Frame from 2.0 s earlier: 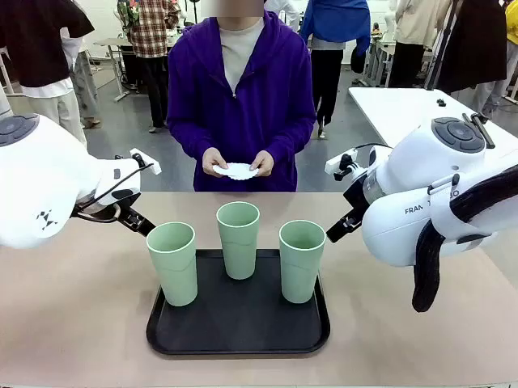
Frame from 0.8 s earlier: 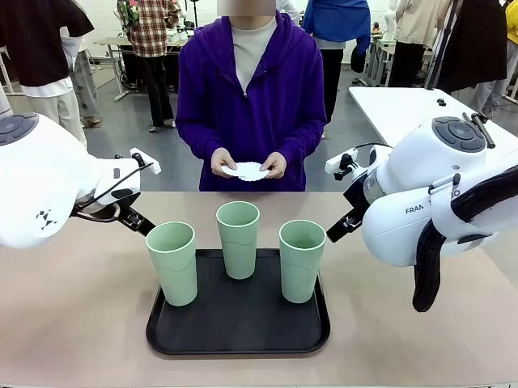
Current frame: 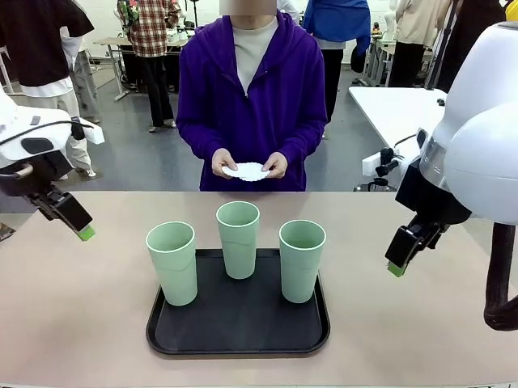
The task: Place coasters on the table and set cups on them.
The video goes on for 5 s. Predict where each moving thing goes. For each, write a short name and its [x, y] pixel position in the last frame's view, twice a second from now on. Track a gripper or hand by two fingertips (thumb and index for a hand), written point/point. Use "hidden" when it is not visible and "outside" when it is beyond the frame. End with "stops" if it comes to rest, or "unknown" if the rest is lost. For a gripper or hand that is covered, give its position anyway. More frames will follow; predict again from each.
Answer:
white scalloped coaster: [251, 172] [249, 172] [247, 172] [247, 172] [248, 171] [274, 172] [321, 171] [381, 214] [395, 229] stops
white scalloped coaster: [244, 170] [242, 171] [240, 171] [240, 171] [241, 169] [243, 164] [244, 164] [242, 165] [241, 167] [241, 166] [229, 165]
white scalloped coaster: [240, 171] [239, 171] [238, 171] [237, 171] [236, 169] [236, 164] [237, 164] [235, 164] [235, 166] [235, 166] [225, 166]
hand on the left: [236, 169]/[233, 176] [235, 169]/[231, 176] [234, 170]/[230, 176] [233, 169]/[231, 176] [231, 168]/[232, 174] [229, 162]/[236, 169] [230, 162]/[236, 169] [229, 162]/[234, 169] [228, 162]/[231, 170] [227, 164]/[231, 170] [218, 166]/[221, 171]
hand on the right: [263, 170]/[265, 175] [262, 169]/[263, 175] [261, 169]/[261, 175] [259, 169]/[260, 174] [261, 168]/[261, 173] [282, 167]/[285, 173] [325, 164]/[321, 175] [381, 205]/[387, 204] [385, 212]/[399, 213] [280, 176]/[278, 187] [239, 163]/[239, 171]
robot's left gripper: [89, 236]/[59, 216] [90, 232]/[61, 218] [28, 181]/[31, 202] outside [3, 176]/[10, 218] [14, 174]/[17, 216] stops
robot's right gripper: [426, 245]/[394, 269] [411, 245]/[384, 254] [456, 263]/[453, 234] [485, 249]/[497, 206] [492, 243]/[502, 201] stops

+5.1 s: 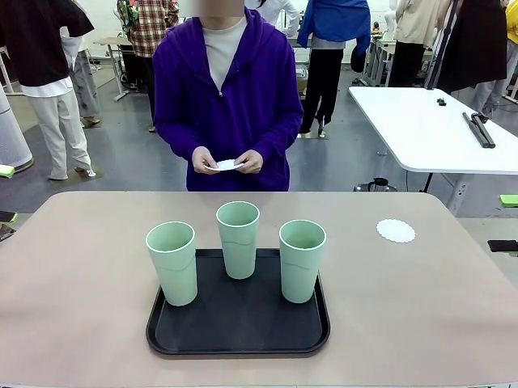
white scalloped coaster: [227, 165] [224, 166] [231, 163] [240, 163] [242, 162] [244, 162] stops
white scalloped coaster: [223, 166] [221, 166] [228, 163] [236, 163] [239, 162] [241, 162] stops
hand on the left: [216, 167]/[219, 171] [214, 167]/[217, 171] [222, 163]/[221, 169] [231, 162]/[228, 168] [234, 162]/[231, 168] [236, 162]/[233, 168] [236, 162]/[234, 168] stops
hand on the right: [236, 162]/[237, 169] [234, 163]/[234, 170] [242, 162]/[241, 168] [251, 163]/[249, 168] [254, 162]/[252, 168] [257, 161]/[255, 166] stops
robot's right gripper: [490, 245]/[500, 203] [481, 234]/[486, 194] [449, 216]/[438, 206] [401, 222]/[397, 240] [393, 224]/[390, 244] [376, 209]/[385, 237] [368, 230]/[378, 255] [359, 237]/[369, 263] [354, 242]/[367, 270] [337, 250]/[348, 276] [324, 254]/[333, 280]

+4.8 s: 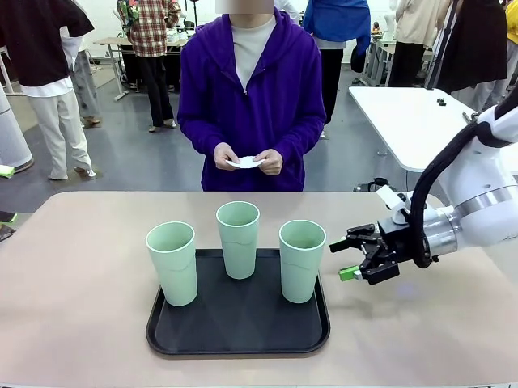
light green plastic cup: [300, 260] [300, 260] [299, 260] [297, 259] [294, 258] [294, 258] [290, 260] [285, 259] [287, 255] [308, 196] [316, 173]
robot's right gripper: [329, 251]/[338, 276] [322, 256]/[330, 281] [321, 256]/[329, 281] [315, 254]/[321, 278] [302, 252]/[308, 275] [300, 255]/[307, 278] [285, 259]/[294, 283] [275, 266]/[280, 278] [278, 259]/[286, 278] [296, 203]/[301, 220] [304, 181]/[308, 197]

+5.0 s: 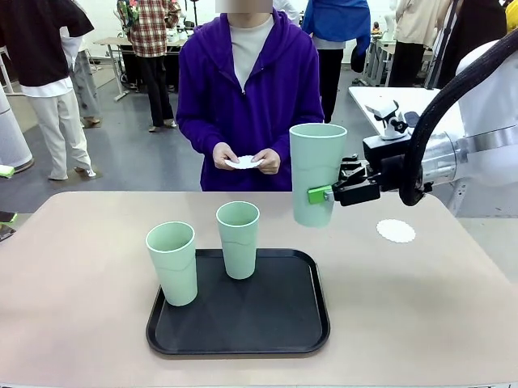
light green plastic cup: [316, 173] [350, 154] [389, 147] [428, 139] [432, 144] [423, 162] [414, 183] [407, 195] [405, 196] stops
robot's right gripper: [304, 181]/[308, 197] [344, 160]/[348, 173] [413, 146]/[415, 155] [424, 144]/[425, 153] [425, 144]/[426, 153] [413, 165]/[415, 178] [401, 188]/[405, 203] [396, 199]/[401, 214] stops

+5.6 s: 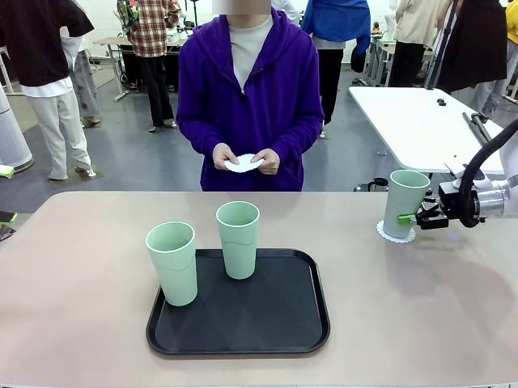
robot's right gripper: [393, 205]/[398, 220] [395, 202]/[402, 220] [397, 202]/[405, 219] [399, 212]/[409, 229] [409, 211]/[418, 228] [437, 208]/[444, 226] [461, 185]/[455, 204] [470, 184]/[457, 204] [470, 170]/[455, 190] stops

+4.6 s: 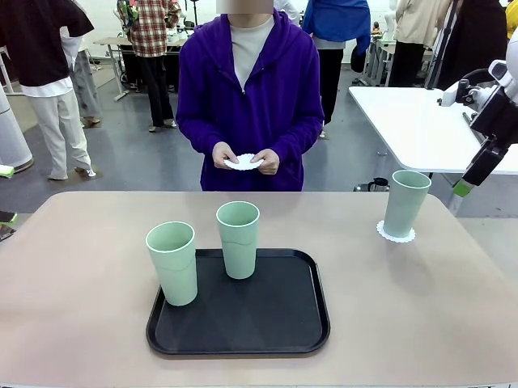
white scalloped coaster: [245, 162] [245, 162] [245, 162] [245, 162] [245, 162] [246, 162] [248, 161] [249, 173] [246, 206] [245, 218] [246, 221]
white scalloped coaster: [242, 162] [242, 162] [242, 162] [242, 162] [242, 162] [242, 162] [240, 162] [237, 161] [236, 159] [234, 161] [232, 167]
hand on the right: [252, 160]/[257, 167] [252, 160]/[256, 167] [251, 160]/[256, 167] [251, 160]/[256, 167] [251, 160]/[256, 167] [251, 160]/[256, 167] [257, 157]/[256, 165] [261, 166]/[256, 175] [254, 198]/[257, 209] [243, 189]/[248, 200] [236, 167]/[231, 173]
robot's right gripper: [472, 172]/[458, 192] [472, 172]/[458, 192] [510, 192]/[495, 195] outside outside outside stops

